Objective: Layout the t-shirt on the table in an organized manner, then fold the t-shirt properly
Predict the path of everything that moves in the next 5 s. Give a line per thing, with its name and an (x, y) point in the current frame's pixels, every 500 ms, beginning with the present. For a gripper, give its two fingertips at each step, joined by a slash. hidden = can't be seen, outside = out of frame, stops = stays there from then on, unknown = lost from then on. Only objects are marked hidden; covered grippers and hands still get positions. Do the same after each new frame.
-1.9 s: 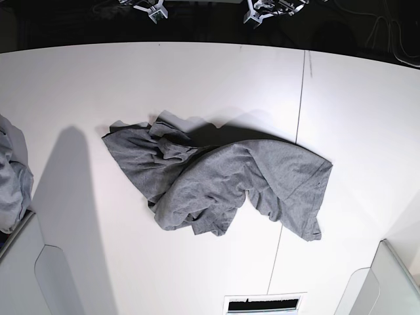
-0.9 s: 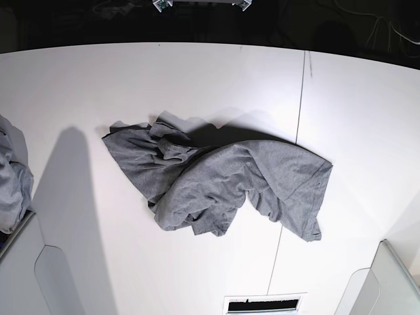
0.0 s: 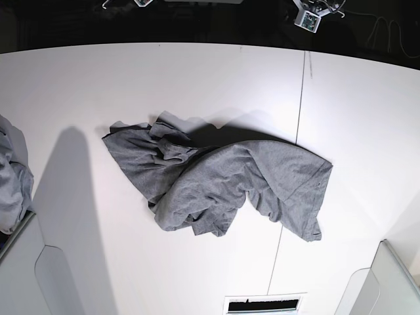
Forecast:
grey t-shirt: (222, 179) (222, 179) (222, 179) (222, 179) (219, 189) (236, 206) (236, 201) (222, 192) (211, 186) (211, 186) (217, 186)
robot's left gripper: (278, 24)/(273, 22) (323, 101)/(312, 95) (326, 174)/(307, 165) (310, 185)/(293, 178) (340, 207)/(339, 206) (367, 265)/(365, 264) (391, 302)/(389, 302) (350, 243)/(331, 240) (356, 198)/(340, 195) (332, 169)/(315, 165) (334, 175)/(315, 172)
robot's right gripper: outside (170, 77)/(163, 81) (129, 153)/(106, 153) (124, 150)/(104, 147) (104, 171)/(103, 171) (61, 192)/(61, 192) (58, 197)/(57, 196) (75, 181)/(59, 178) (37, 166)/(23, 158) (75, 121)/(63, 114) (117, 151)/(103, 146)

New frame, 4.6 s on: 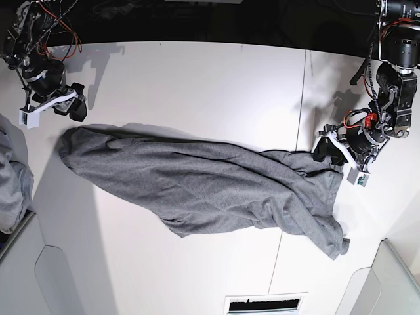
grey t-shirt: (211, 186) (218, 186) (222, 186) (225, 191) (228, 197) (225, 198) (212, 194) (206, 191) (205, 190) (213, 195) (225, 199)
robot's left gripper: (329, 167)/(311, 162) (335, 176)/(316, 172) (329, 181)/(329, 181) (352, 196)/(334, 194) (327, 173)/(325, 173) (361, 217)/(359, 216) (351, 213)/(349, 213) (352, 247)/(350, 247) (350, 242)/(348, 242) (350, 240)/(349, 239) (390, 264)/(389, 263)
robot's right gripper: (81, 123)/(68, 117) (127, 157)/(113, 152) (144, 162)/(143, 161) (120, 196)/(119, 196) (122, 181)/(121, 181) (84, 214)/(82, 214) (79, 203)/(57, 198) (122, 142)/(102, 134) (146, 149)/(135, 144) (156, 162)/(155, 162) (128, 227)/(127, 227)

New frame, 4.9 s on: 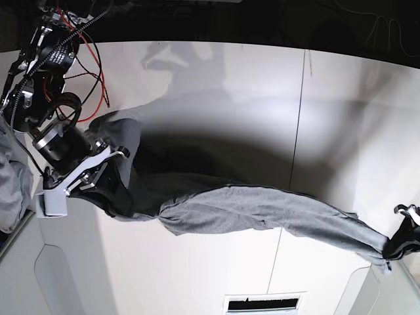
grey t-shirt: (223, 202) (234, 187) (235, 173) (232, 169) (230, 169) (232, 163) (236, 154) (238, 148) stops
robot's left gripper: (382, 259)/(381, 258) (378, 236)/(377, 235) (388, 187)/(385, 186) (391, 177)/(388, 176) (391, 178)/(387, 177) (391, 178)/(387, 177) (391, 164)/(388, 162) (394, 149)/(382, 143) (405, 160)/(392, 157) (374, 167)/(364, 165) (367, 134)/(358, 131)
robot's right gripper: (131, 219)/(130, 219) (142, 190)/(141, 191) (163, 147)/(140, 153) (130, 146)/(106, 148) (173, 115)/(157, 117) (177, 114)/(176, 114) (205, 63)/(204, 64) (162, 122)/(144, 127) (126, 171)/(109, 169) (155, 179)/(143, 178) (147, 169)/(147, 169)

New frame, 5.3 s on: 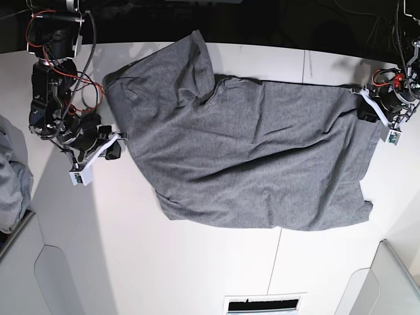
grey t-shirt: (243, 144) (241, 140) (251, 140) (262, 139) (270, 136) (278, 131) (281, 129) (273, 131) (254, 137) (241, 141) (239, 140)
robot's left gripper: (352, 108)/(343, 104) (348, 111)/(339, 106) (371, 129)/(362, 127) (371, 128)/(362, 126) (371, 128)/(362, 126) (370, 127)/(362, 125) (367, 129)/(359, 127) (367, 127)/(358, 125) (368, 126)/(359, 123) (368, 126)/(359, 123) (370, 138)/(361, 135)
robot's right gripper: (122, 162)/(122, 162) (127, 171)/(113, 170) (159, 179)/(145, 177) (184, 197)/(183, 197) (278, 105)/(269, 114) (261, 166)/(245, 175) (255, 176)/(233, 184) (252, 177)/(251, 178) (190, 236)/(189, 237) (101, 224)/(88, 222) (154, 212)/(136, 209)

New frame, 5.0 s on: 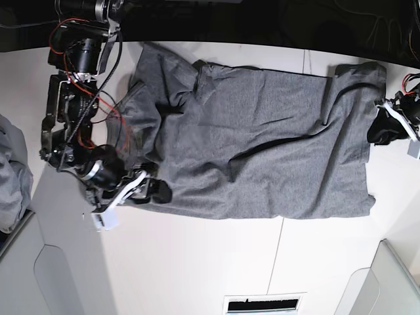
grey t-shirt: (239, 140) (230, 136) (220, 133) (219, 133) (219, 133) (219, 133) (218, 133) (226, 134) (230, 135) (226, 137) (216, 150)
robot's left gripper: (371, 143)/(363, 140) (358, 138)/(350, 136) (346, 133)/(337, 129) (383, 106)/(372, 103) (379, 84)/(365, 80) (356, 88)/(353, 87) (358, 117)/(357, 117) outside/(419, 152) outside (409, 170)/(408, 170) (366, 213)/(365, 212)
robot's right gripper: (163, 208)/(144, 206) (172, 137)/(172, 137) (113, 142)/(113, 142) (62, 113)/(50, 111) (94, 86)/(77, 85) (136, 87)/(133, 87) (141, 78)/(140, 79) (109, 85)/(107, 86) (91, 98)/(89, 99) (69, 130)/(67, 130) (58, 189)/(56, 189)

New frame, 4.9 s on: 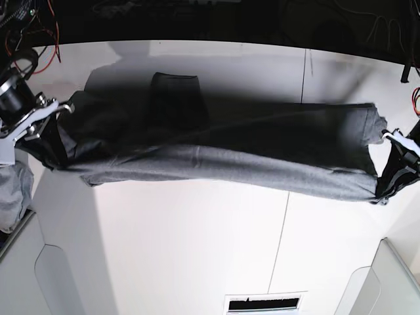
grey t-shirt: (217, 143) (215, 167) (213, 170) (211, 171) (211, 171) (208, 164) (205, 146) (199, 123) (201, 116) stops
robot's left gripper: (378, 196)/(377, 195) (348, 241)/(332, 238) (353, 181)/(340, 178) (367, 143)/(353, 139) (353, 135)/(352, 134) (374, 155)/(373, 155) (366, 151)/(366, 151) (362, 116)/(354, 111) (364, 160)/(351, 152) (341, 185)/(326, 176) (317, 180)/(303, 169)
robot's right gripper: (61, 167)/(59, 167) (80, 244)/(56, 238) (111, 172)/(93, 167) (129, 133)/(111, 127) (173, 127)/(161, 127) (131, 143)/(129, 143) (60, 118)/(58, 119) (100, 77)/(85, 80) (68, 156)/(52, 155) (110, 178)/(96, 175) (130, 179)/(116, 176)

